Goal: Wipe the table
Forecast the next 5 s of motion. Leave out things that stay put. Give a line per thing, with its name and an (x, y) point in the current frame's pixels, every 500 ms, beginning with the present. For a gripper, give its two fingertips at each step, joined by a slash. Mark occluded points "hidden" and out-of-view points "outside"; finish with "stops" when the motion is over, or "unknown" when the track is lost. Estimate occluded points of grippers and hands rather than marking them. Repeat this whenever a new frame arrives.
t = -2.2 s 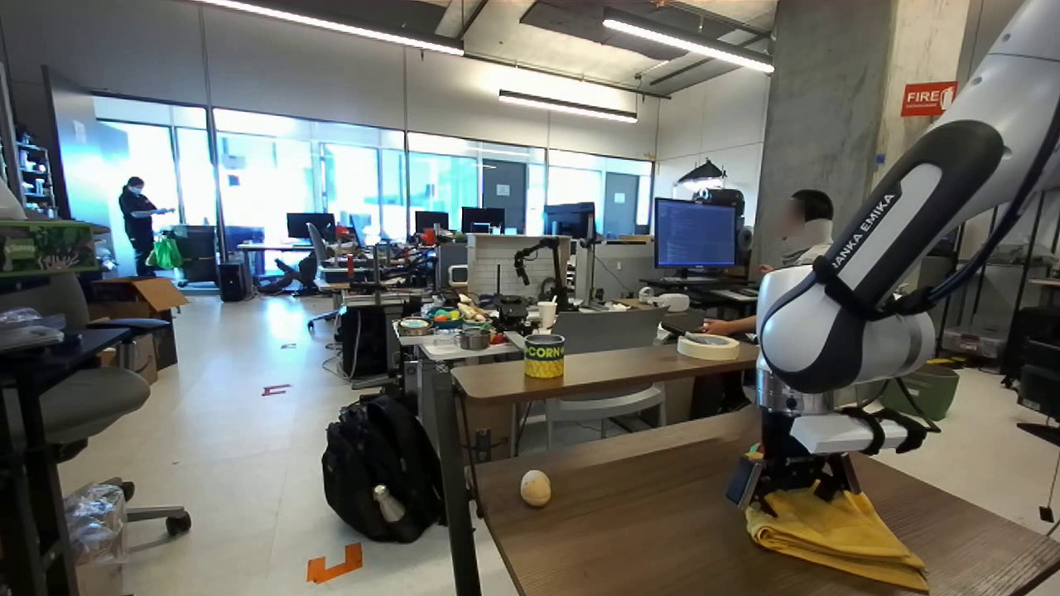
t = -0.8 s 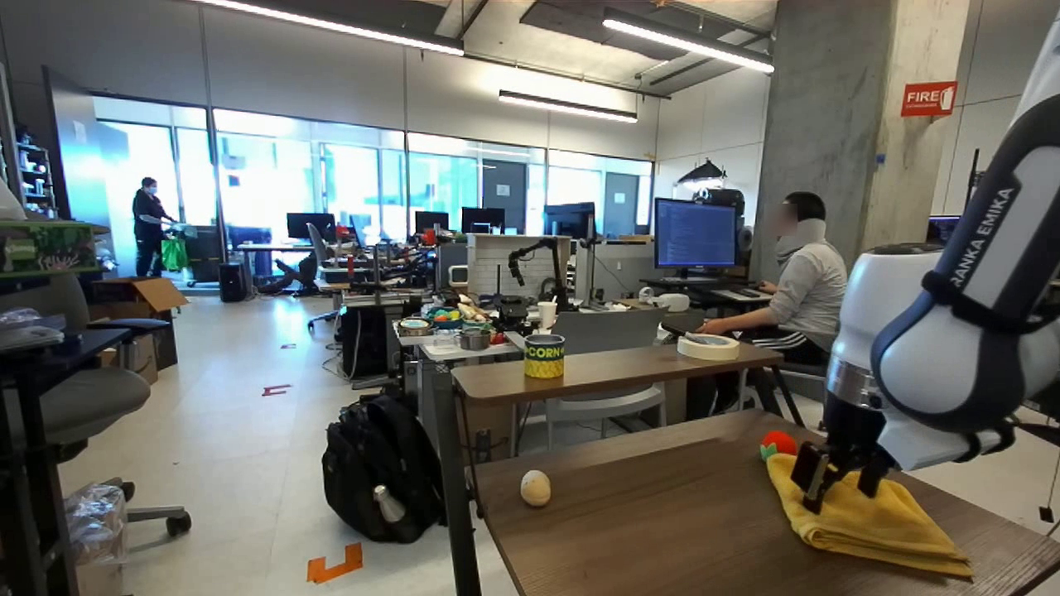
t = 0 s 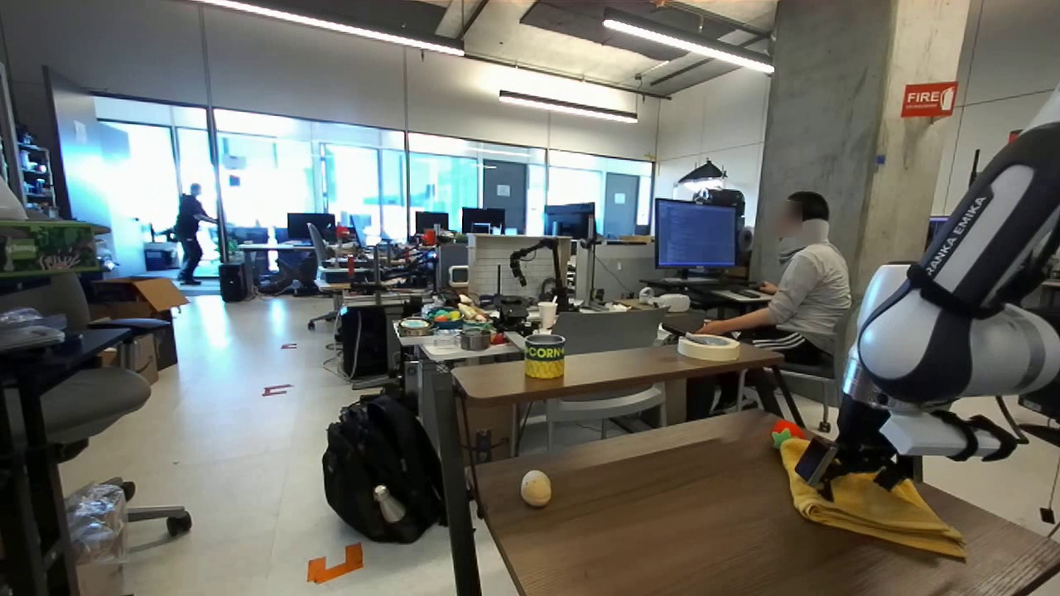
yellow cloth: (866, 502) (859, 502) (851, 503) (742, 523) (740, 497) (778, 474) (727, 482) (768, 456) (815, 445) (781, 460) (722, 507)
gripper: (874, 505)/(821, 509) (902, 504)/(849, 503) (860, 518)/(823, 536) (722, 531)/(691, 564) (751, 488)/(711, 500) (787, 487)/(745, 494) (730, 490)/(695, 513) (775, 457)/(733, 464) (840, 448)/(801, 453) (780, 468)/(752, 485) (726, 504)/(712, 545)

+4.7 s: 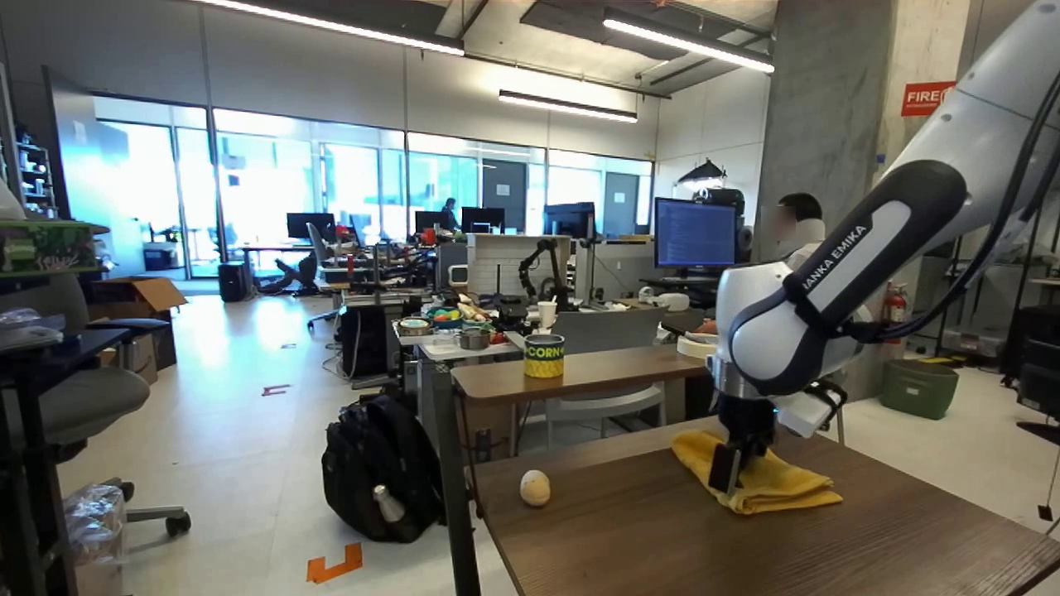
yellow cloth: (752, 473) (696, 537) (698, 555) (760, 536) (835, 506) (836, 487) (787, 473) (752, 461) (767, 456) (753, 462) (711, 492)
gripper: (756, 480)/(733, 508) (699, 533)/(693, 588) (667, 579)/outside (763, 530)/(756, 583) (855, 505)/(831, 537) (849, 500)/(811, 523) (742, 488)/(702, 510) (767, 466)/(723, 475) (802, 463)/(757, 471) (760, 463)/(727, 487) (710, 487)/(690, 528)

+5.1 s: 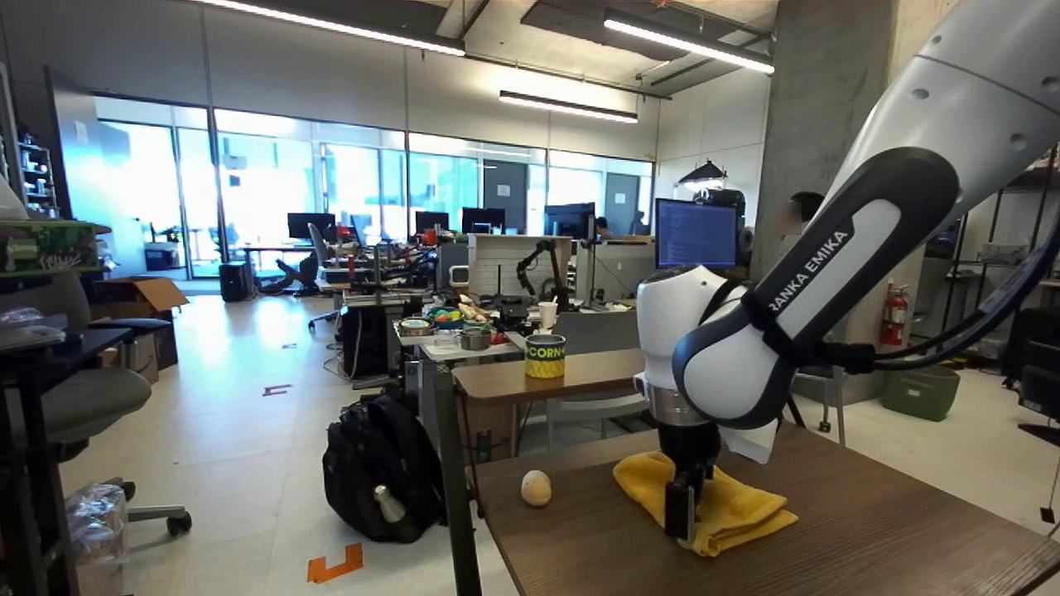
yellow cloth: (702, 505) (769, 507) (855, 488) (855, 495) (798, 525) (760, 544) (725, 561) (740, 547) (755, 532) stops
gripper: (706, 498)/(691, 542) (773, 513)/(762, 545) (861, 503)/(833, 518) (864, 507)/(842, 528) (803, 522)/(806, 567) (728, 585)/outside (722, 559)/outside (763, 511)/(760, 564) (719, 453)/(704, 491) (646, 389)/(616, 402) (645, 398)/(614, 411)

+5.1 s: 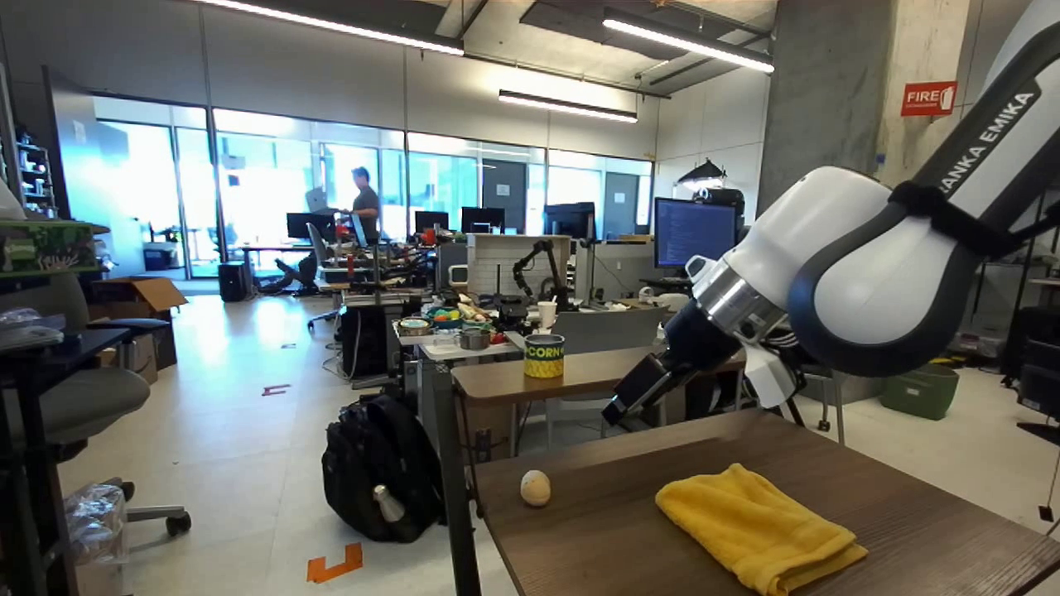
cream-colored egg: (535, 487) (535, 487) (535, 487) (535, 487) (538, 482) (550, 479) (605, 474) (670, 468) (725, 464) hidden hidden
gripper: (639, 405)/(608, 419) (581, 422)/(546, 437) (554, 448)/(517, 463) (561, 476)/(525, 497) (547, 481)/(529, 492) (542, 484)/(533, 489) (639, 463)/(630, 468) (715, 459)/(704, 463) (723, 452)/(711, 455) (798, 380)/(785, 380) (861, 417)/(847, 415)

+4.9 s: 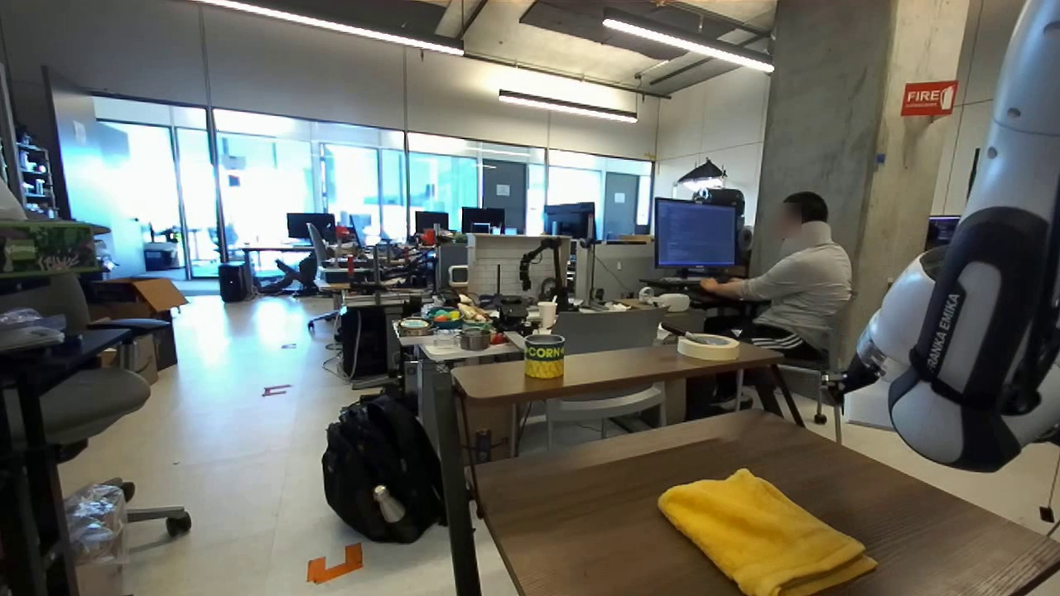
yellow cloth: (764, 533) (764, 533) (764, 533) (764, 533) (764, 533) (764, 533) (767, 534) (795, 539) (843, 521) (818, 530) (781, 544)
gripper: (857, 412)/(843, 410) (813, 431)/(800, 428) (758, 439)/(746, 435) (762, 445)/(724, 439) (732, 424)/(685, 430) (744, 472)/(695, 484) (756, 500)/(708, 514) (789, 511)/(741, 528) (843, 498)/(796, 511) (750, 530)/(713, 558) (749, 536)/(711, 564)

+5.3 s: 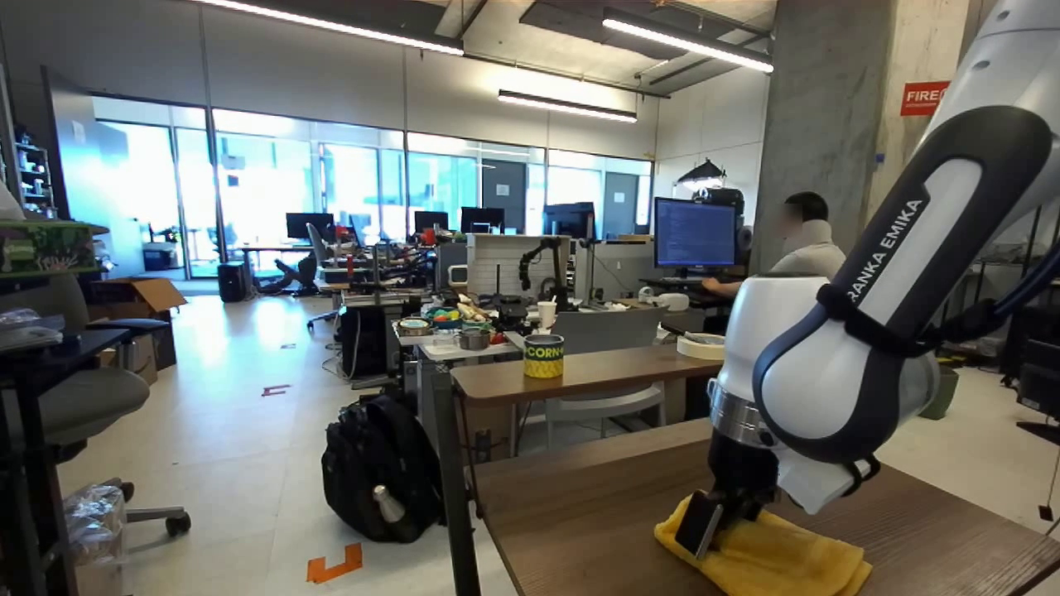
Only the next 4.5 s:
yellow cloth: (762, 551) (712, 523) (662, 495) (692, 475) (626, 500) (612, 544) (608, 590) (685, 582) (763, 557) (801, 539)
gripper: (741, 541)/(703, 570) (651, 551)/(609, 593) (661, 465)/(616, 485) (701, 458)/(656, 470) (621, 482)/(574, 500) (595, 507)/(549, 536) (580, 568)/outside (647, 576)/outside (751, 531)/(710, 564) (778, 519)/(733, 543)

